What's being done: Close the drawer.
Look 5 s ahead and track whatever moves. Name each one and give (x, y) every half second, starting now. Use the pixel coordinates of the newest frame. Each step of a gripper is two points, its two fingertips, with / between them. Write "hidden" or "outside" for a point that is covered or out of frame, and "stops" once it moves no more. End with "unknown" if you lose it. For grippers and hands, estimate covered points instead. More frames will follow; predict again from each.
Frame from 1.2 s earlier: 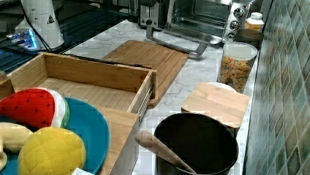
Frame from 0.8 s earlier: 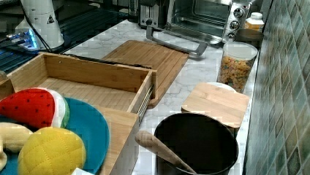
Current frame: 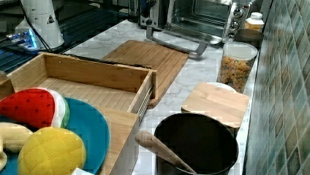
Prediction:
wooden drawer with black handle: (83, 87) (83, 87) (83, 87) (83, 87) (83, 87) (78, 95) (69, 108) (60, 122) (54, 130) (53, 132) (52, 134)
black robot gripper: (146, 17)/(148, 15) (138, 28)/(140, 27) (130, 39)/(131, 38) (121, 50)/(123, 49) (109, 60)/(111, 58) (99, 70)/(101, 69) (91, 82)/(93, 80) (82, 94)/(85, 92) (77, 101)/(79, 99) (76, 102)/(78, 101) (74, 104)/(77, 102)

